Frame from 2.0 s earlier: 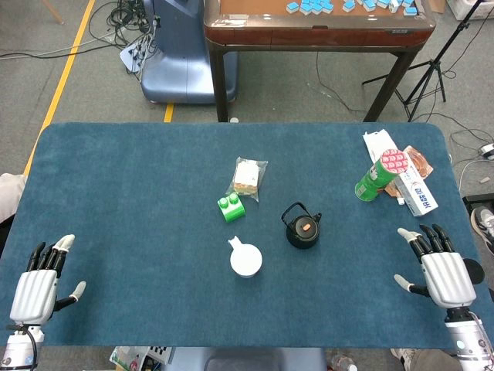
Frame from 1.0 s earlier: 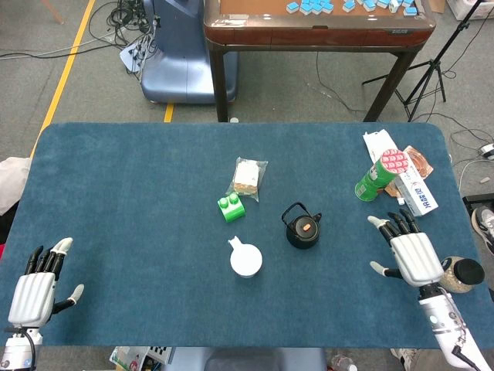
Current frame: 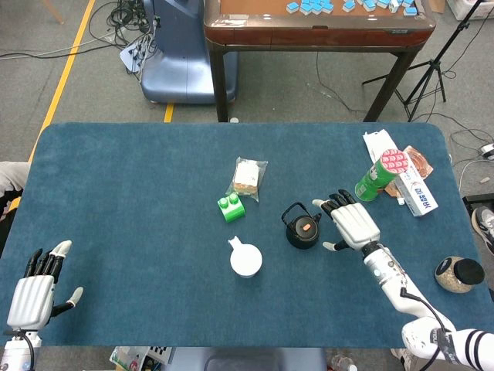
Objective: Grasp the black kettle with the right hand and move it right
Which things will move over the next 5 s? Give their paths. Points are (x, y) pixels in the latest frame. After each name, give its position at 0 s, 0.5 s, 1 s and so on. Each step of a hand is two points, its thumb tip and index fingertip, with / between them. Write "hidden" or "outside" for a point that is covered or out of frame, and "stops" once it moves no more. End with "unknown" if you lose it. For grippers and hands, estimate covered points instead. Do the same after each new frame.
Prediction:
black kettle: (302, 228) (302, 228) (302, 228) (301, 229) (296, 234) (293, 245) (309, 254) (325, 254) (334, 253) (337, 249) (339, 243)
right robot hand: (324, 244)/(313, 202) (314, 238)/(303, 198) (306, 239)/(298, 196) (301, 240)/(293, 198) (289, 249)/(276, 207) (286, 267)/(266, 226) (303, 281)/(280, 240) (320, 285)/(296, 244) (326, 277)/(305, 236) (338, 271)/(322, 226) (348, 264)/(335, 218)

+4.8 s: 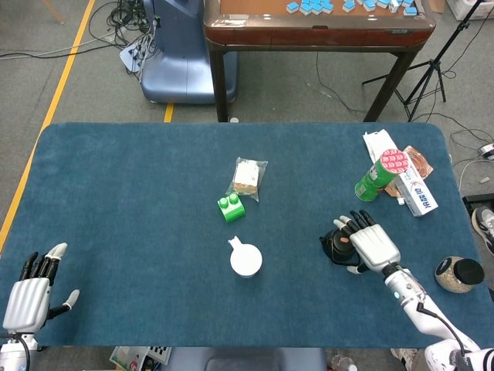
black kettle: (339, 247) (338, 238) (338, 236) (338, 236) (340, 237) (341, 238) (341, 239) (341, 240) (341, 241) (340, 243) (340, 246)
right robot hand: (348, 268)/(335, 221) (347, 259)/(335, 212) (346, 265)/(336, 227) (345, 274)/(337, 243) (354, 278)/(347, 247) (351, 279)/(344, 249) (350, 281)/(344, 251) (352, 283)/(345, 254) (353, 287)/(348, 260) (355, 291)/(351, 267) (347, 278)/(355, 269)

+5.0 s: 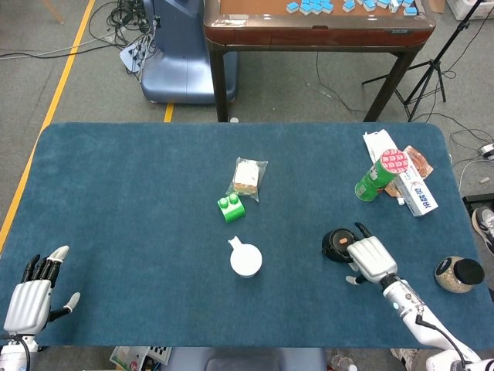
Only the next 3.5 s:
black kettle: (340, 246) (337, 247) (335, 249) (333, 251) (331, 250) (329, 249) stops
right robot hand: (347, 278)/(355, 269) (338, 268)/(350, 260) (327, 263)/(343, 254) (317, 259)/(338, 249) (317, 250)/(336, 247) (318, 241)/(333, 245) (316, 242)/(331, 246) (314, 243)/(329, 248)

